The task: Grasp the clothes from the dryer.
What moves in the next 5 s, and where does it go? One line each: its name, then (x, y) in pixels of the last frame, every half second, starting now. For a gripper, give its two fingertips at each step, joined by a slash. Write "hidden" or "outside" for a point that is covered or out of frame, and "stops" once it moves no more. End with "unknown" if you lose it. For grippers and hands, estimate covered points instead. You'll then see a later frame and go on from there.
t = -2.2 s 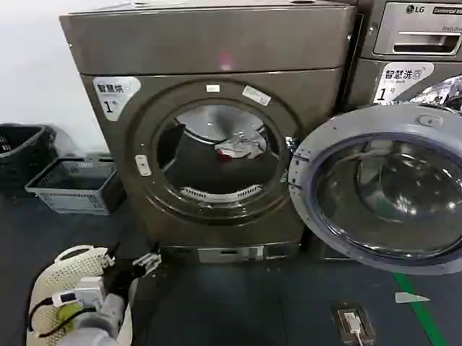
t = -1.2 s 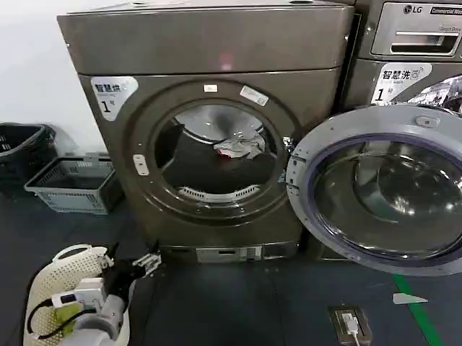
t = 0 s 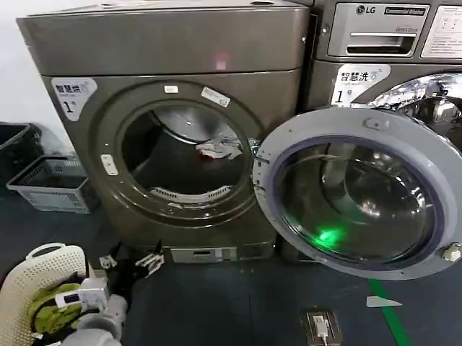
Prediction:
grey and red clothes: (219, 149) (217, 148) (217, 149) (217, 154) (215, 159) (213, 164) (213, 171) (210, 176) hidden hidden hidden
robot's left gripper: (127, 239)/(158, 237) (129, 238)/(160, 236) (132, 239)/(163, 238) (134, 239)/(164, 238) (134, 241)/(164, 240) (135, 240)/(165, 239) (137, 241)/(166, 240) stops

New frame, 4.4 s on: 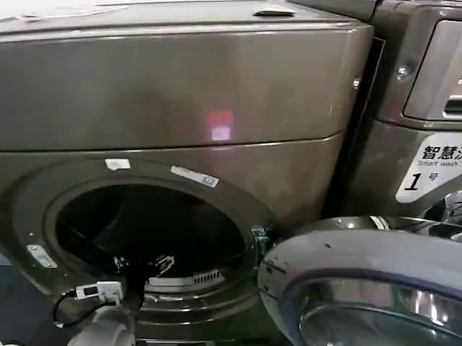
robot's left gripper: (139, 241)/(168, 240) (140, 241)/(169, 241) (143, 226)/(171, 225) (161, 196)/(184, 195) (174, 163)/(195, 163) (185, 152)/(204, 159) (208, 164)/(215, 182) (210, 187)/(210, 206) (211, 191)/(212, 210) (208, 193)/(211, 212) (214, 211)/(214, 211)

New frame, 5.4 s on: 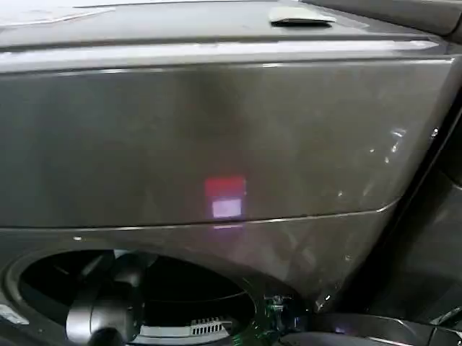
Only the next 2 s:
robot's left gripper: (216, 214)/(216, 214) (220, 203)/(220, 203) (206, 148)/(206, 148) (176, 133)/(176, 133) (170, 131)/(170, 131)

